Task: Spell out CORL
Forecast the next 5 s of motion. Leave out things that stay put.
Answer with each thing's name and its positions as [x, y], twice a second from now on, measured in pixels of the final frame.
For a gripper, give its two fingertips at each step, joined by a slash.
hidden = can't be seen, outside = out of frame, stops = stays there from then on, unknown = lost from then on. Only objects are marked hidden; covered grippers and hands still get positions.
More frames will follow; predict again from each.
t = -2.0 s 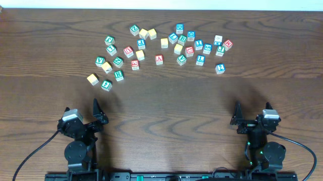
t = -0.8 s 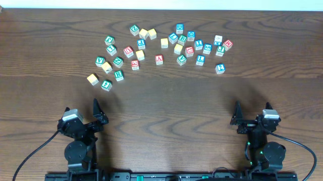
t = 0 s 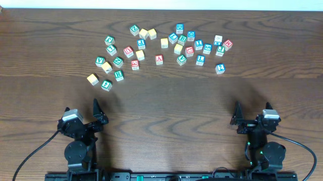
robot's left gripper: [71, 109]/[95, 100] [71, 109]/[95, 100] [71, 109]/[95, 100] [75, 108]/[100, 101] [77, 82]/[103, 77] [76, 64]/[103, 59] [75, 53]/[102, 49] [75, 53]/[102, 49] [76, 55]/[103, 51] [76, 59]/[103, 55] [76, 51]/[103, 46]
robot's right gripper: [237, 101]/[265, 102] [237, 101]/[265, 102] [237, 101]/[265, 102] [237, 101]/[265, 102] [237, 102]/[265, 102] [237, 101]/[265, 102] [239, 101]/[267, 103] [239, 99]/[267, 100] [245, 76]/[276, 77] [237, 55]/[265, 55] [232, 46]/[259, 46]

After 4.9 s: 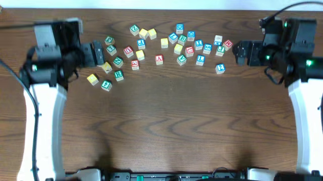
yellow letter block C: [140, 55] [140, 55] [140, 55] [140, 55] [141, 56] [141, 56] hidden hidden hidden hidden [143, 77]
robot's left gripper: [75, 53]/[102, 48] [101, 44]/[127, 43] [114, 41]/[136, 37] [129, 49]/[146, 44] [131, 53]/[146, 47] [134, 52]/[146, 48] [136, 56]/[145, 52] [138, 55]/[143, 53] [136, 51]/[142, 49] [131, 58]/[138, 57] [141, 78]/[147, 78]
robot's right gripper: [233, 47]/[260, 47] [226, 41]/[250, 42] [224, 43]/[247, 44] [223, 44]/[246, 44] [223, 45]/[246, 45] [223, 45]/[246, 46] [223, 45]/[246, 46] [223, 45]/[246, 46] stops

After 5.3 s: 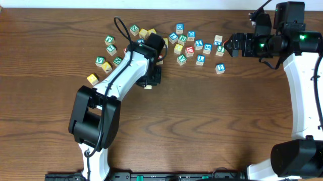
robot's left gripper: [146, 83]/[152, 83] [149, 82]/[155, 82] [151, 83]/[156, 83] [152, 81]/[158, 81] [152, 82]/[158, 82] [152, 82]/[158, 82] [151, 82]/[158, 82] [151, 82]/[158, 82] [147, 69]/[158, 69] [122, 59]/[135, 58] [98, 57]/[113, 55]

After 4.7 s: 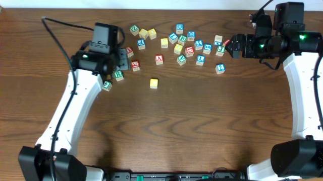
robot's left gripper: [110, 60]/[123, 58] [95, 53]/[111, 50] stops
robot's right gripper: [226, 47]/[250, 48] [215, 45]/[239, 45] [212, 42]/[235, 44] [186, 29]/[204, 32] [169, 42]/[183, 46] [173, 38]/[184, 42] [174, 44]/[184, 47] [175, 45]/[183, 47] [174, 45]/[183, 47] [174, 47]/[183, 50] [176, 49]/[182, 50]

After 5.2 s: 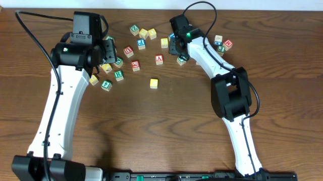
yellow letter block O: hidden hidden hidden hidden hidden hidden hidden hidden [178, 62] [172, 72] [167, 82]
robot's right gripper: [176, 49]/[182, 50] [176, 50]/[182, 50] [175, 49]/[183, 50] [175, 49]/[183, 49] [174, 49]/[182, 50] [175, 49]/[181, 50] [176, 49]/[180, 49] [180, 39]/[185, 39] [166, 68]/[171, 67] [165, 79]/[170, 78] [164, 83]/[169, 82]

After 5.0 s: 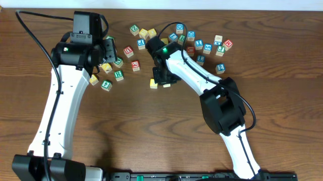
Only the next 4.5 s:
robot's right gripper: [164, 83]/[169, 82] [163, 84]/[169, 84] [162, 84]/[170, 84] [168, 78]/[175, 77] [173, 82]/[179, 81] [171, 83]/[177, 82] [169, 85]/[175, 85] [168, 86]/[175, 86] [169, 85]/[176, 85] [172, 67]/[181, 66]

